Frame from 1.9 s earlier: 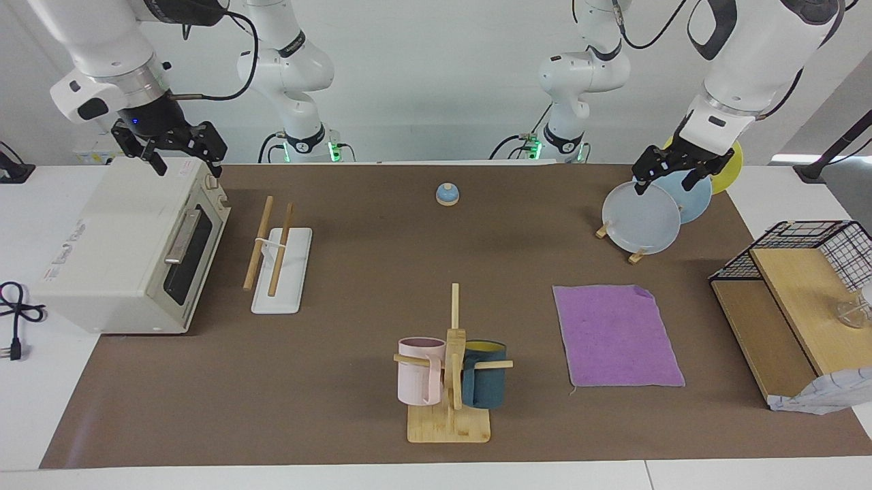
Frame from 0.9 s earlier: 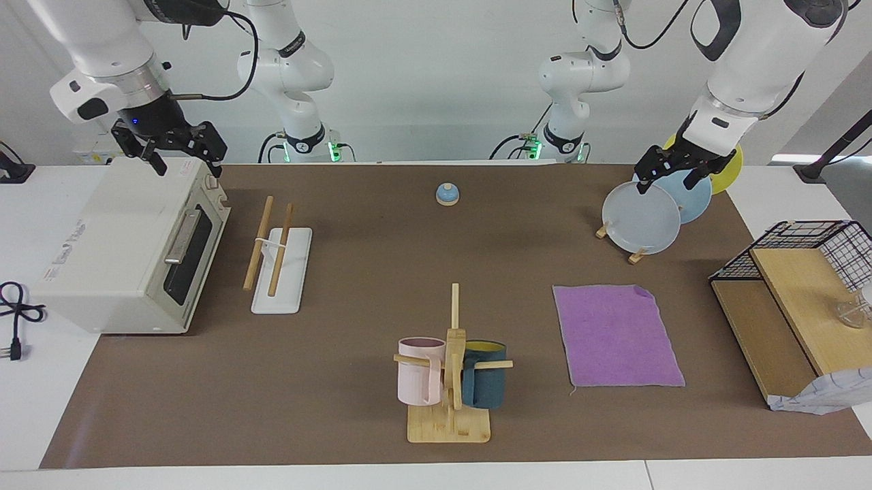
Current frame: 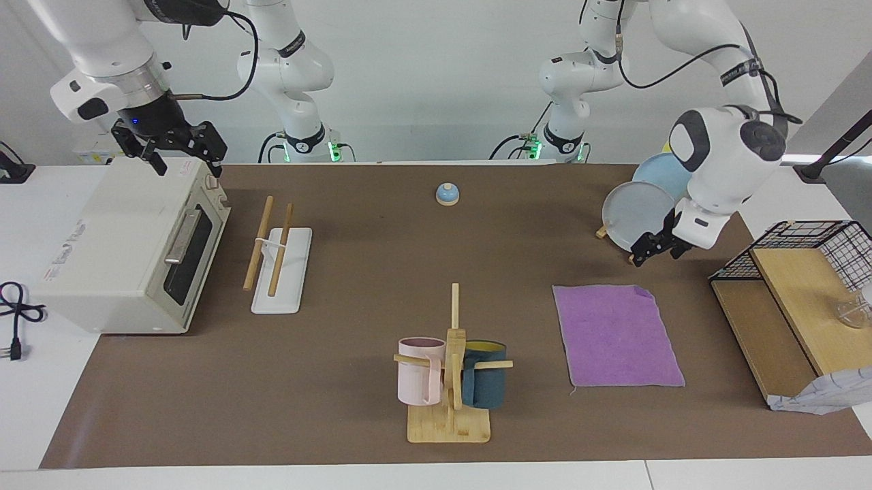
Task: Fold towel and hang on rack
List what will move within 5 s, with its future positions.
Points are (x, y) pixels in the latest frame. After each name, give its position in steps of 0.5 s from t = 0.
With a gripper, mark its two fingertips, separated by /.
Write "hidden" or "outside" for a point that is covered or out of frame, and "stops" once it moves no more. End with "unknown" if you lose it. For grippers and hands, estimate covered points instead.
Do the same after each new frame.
purple and grey towel: (617, 335) (617, 335) (617, 335) (617, 335) (617, 335) (615, 333) (584, 327) (574, 325) stops
robot's left gripper: (638, 278)/(671, 270) (643, 300)/(671, 289) (641, 301)/(662, 291) (644, 298)/(653, 294) (648, 296)/(649, 296) (649, 292)/(650, 292) (555, 280)/(556, 280) (538, 287)/(539, 287) (527, 284)/(556, 282) (559, 288)/(591, 289) (552, 288)/(579, 287)

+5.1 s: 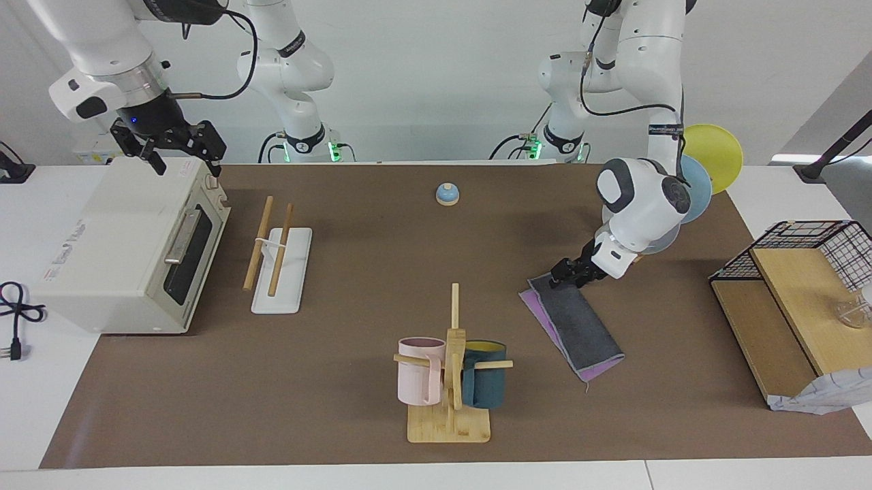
purple and grey towel: (574, 325) (574, 325) (572, 324) (572, 324) (557, 299) (516, 249) (481, 225) (430, 207) (413, 201) (414, 207) (416, 210)
robot's left gripper: (552, 287)/(577, 287) (553, 289)/(571, 288) (565, 289)/(565, 289) (564, 287)/(564, 287) (560, 265)/(560, 265) (522, 227)/(522, 227) (465, 200)/(464, 200) (420, 182)/(420, 181) stops
robot's right gripper: (164, 171)/(215, 173) (164, 171)/(215, 173) (164, 171)/(215, 173) (164, 171)/(215, 173) (163, 171)/(215, 173) (172, 171)/(223, 173) (246, 179)/(284, 181) (317, 162)/(327, 178) (380, 161)/(387, 184) (392, 179)/(398, 202) (412, 188)/(420, 209)

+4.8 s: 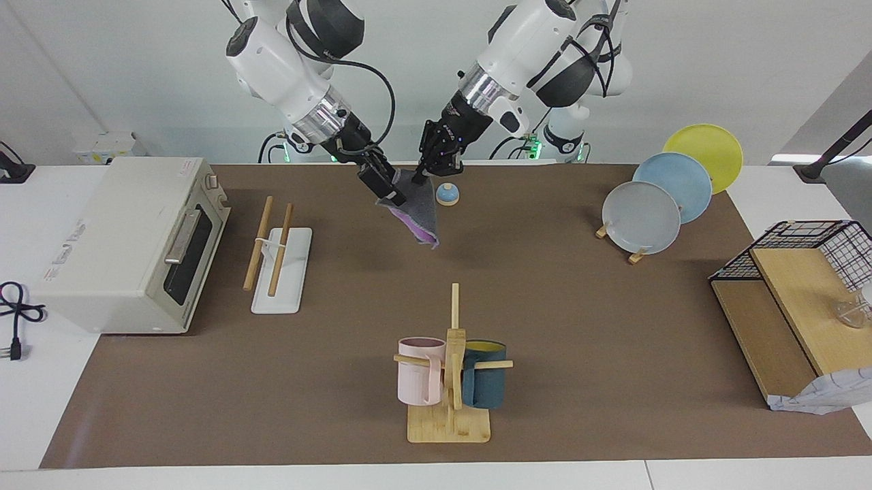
purple and grey towel: (414, 208) (417, 213) (417, 213) (372, 227) (308, 229) (263, 228) (267, 234) (275, 240) stops
robot's left gripper: (417, 183)/(417, 182) (418, 184)/(417, 183) (420, 188)/(416, 180) (435, 198)/(421, 168) (507, 238)/(495, 209) (570, 243)/(580, 221) (606, 219)/(643, 208) (632, 182)/(676, 177) (629, 177)/(673, 171) (629, 188)/(672, 183) (635, 178)/(679, 173)
robot's right gripper: (402, 183)/(409, 205) (416, 198)/(421, 209) (419, 204)/(419, 204) (383, 215)/(384, 215) (305, 212)/(306, 213) (249, 217)/(250, 217) (227, 216)/(233, 217) (208, 211)/(248, 216) (185, 181)/(230, 187) (171, 163)/(219, 169) (170, 175)/(219, 181)

